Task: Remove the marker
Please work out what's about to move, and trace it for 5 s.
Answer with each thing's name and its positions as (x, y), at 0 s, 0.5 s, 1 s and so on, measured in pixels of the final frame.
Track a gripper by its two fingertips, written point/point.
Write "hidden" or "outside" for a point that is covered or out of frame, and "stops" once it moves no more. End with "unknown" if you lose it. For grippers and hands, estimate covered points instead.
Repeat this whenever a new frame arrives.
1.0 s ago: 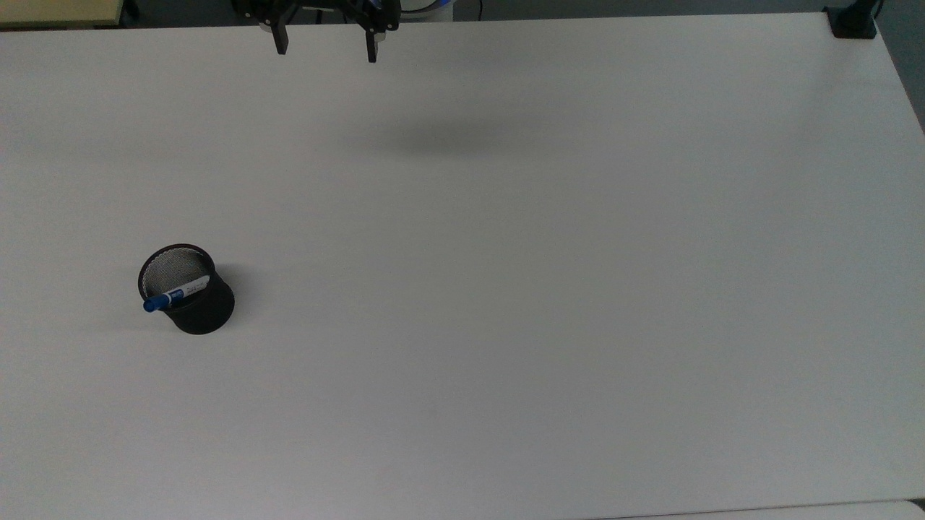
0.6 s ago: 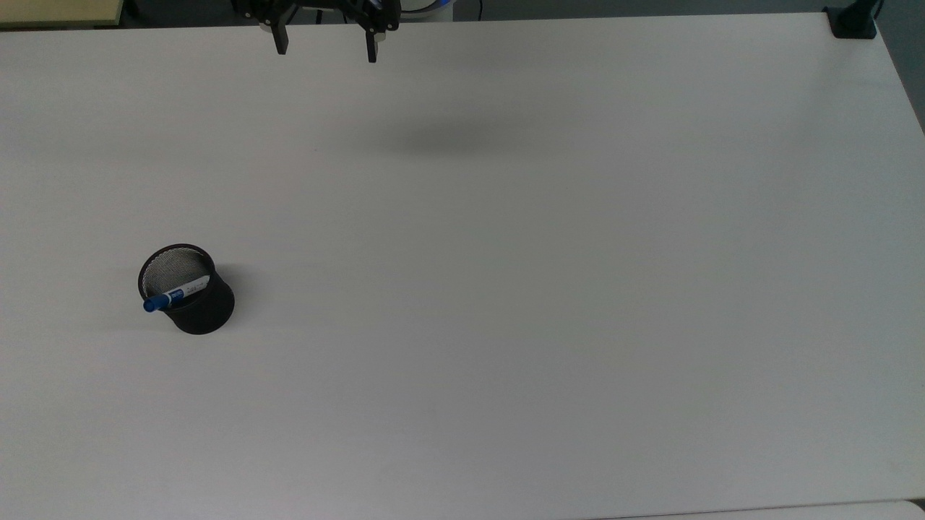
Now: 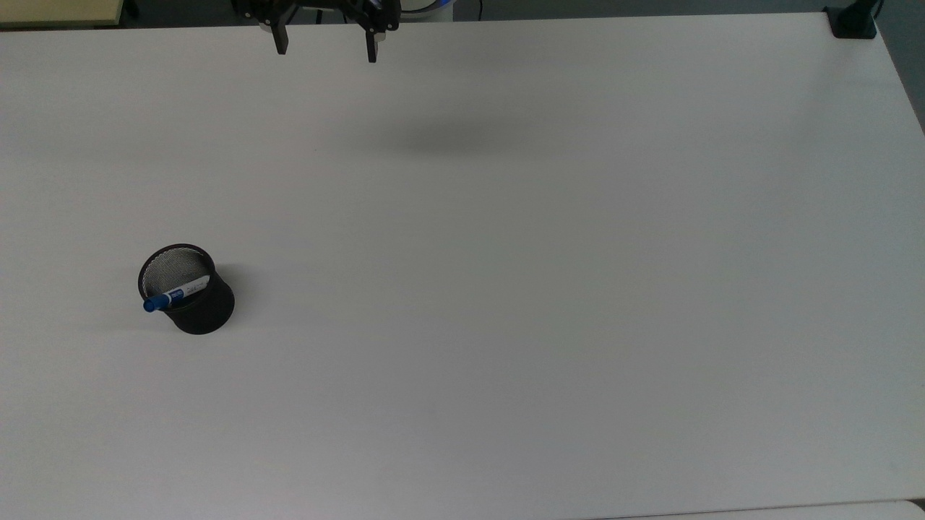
blue and white marker: (179, 292) (179, 292) (179, 292) (179, 292) (179, 292) (179, 292) (179, 292) (174, 289) (131, 242) (251, 135) (393, 149)
gripper: (287, 51)/(369, 58) (283, 51)/(364, 58) (215, 93)/(298, 93) (139, 177)/(225, 186) (118, 264)/(197, 280) (116, 283)/(190, 299) (137, 306)/(189, 317) (145, 316)/(158, 319) (86, 264)/(101, 269) (227, 159)/(242, 161) (385, 184)/(397, 184)

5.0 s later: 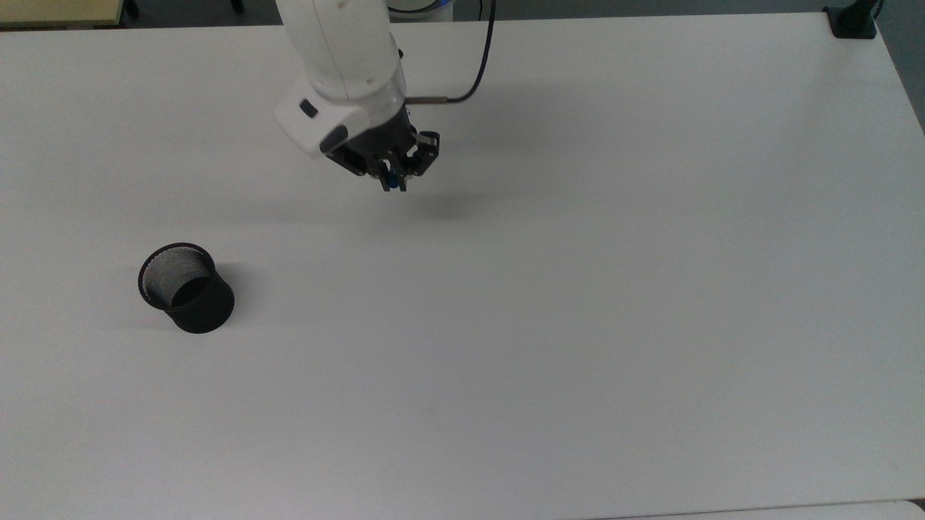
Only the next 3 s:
blue and white marker: (405, 150) (422, 182) (422, 198) stops
gripper: (389, 189)/(402, 189) (415, 225)/(427, 226) (412, 235)/(435, 235) (391, 231)/(453, 234) (373, 167)/(443, 177) (326, 33)/(405, 50) (287, 19)/(367, 34)

